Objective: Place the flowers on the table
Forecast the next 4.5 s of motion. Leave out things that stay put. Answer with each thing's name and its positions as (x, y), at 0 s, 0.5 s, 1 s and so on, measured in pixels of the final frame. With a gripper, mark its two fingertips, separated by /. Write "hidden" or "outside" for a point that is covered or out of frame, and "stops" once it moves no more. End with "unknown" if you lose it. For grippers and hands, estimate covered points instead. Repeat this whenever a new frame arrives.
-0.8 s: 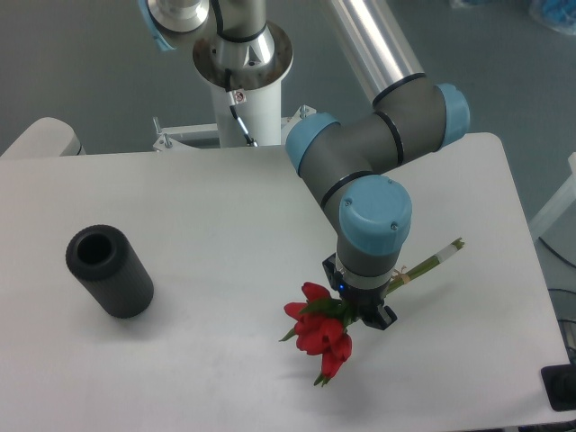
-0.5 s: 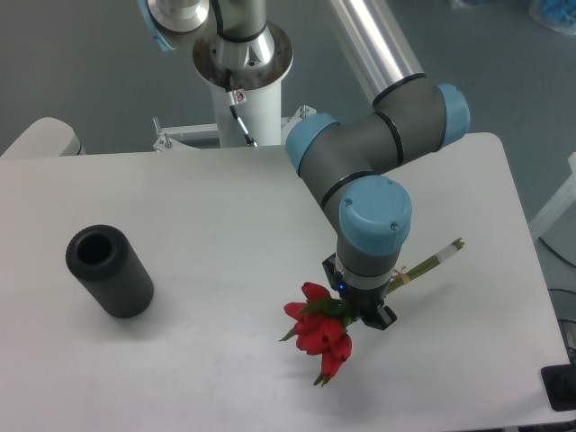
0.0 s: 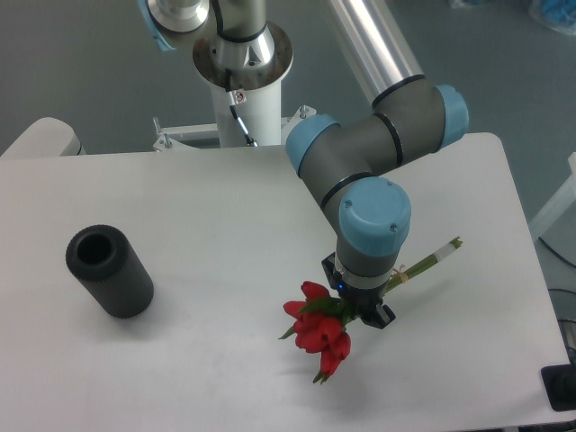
red tulip bouquet: (356, 311) (355, 299) (357, 276) (343, 272) (336, 269) stops
gripper: (355, 314)/(351, 309) (354, 302)/(350, 297) (359, 277)/(354, 273) (351, 263)/(344, 256) (365, 267)/(333, 233) (375, 270)/(342, 236) (386, 297)/(353, 258) (379, 325)/(348, 282) (373, 349)/(343, 303) (371, 348)/(342, 302)

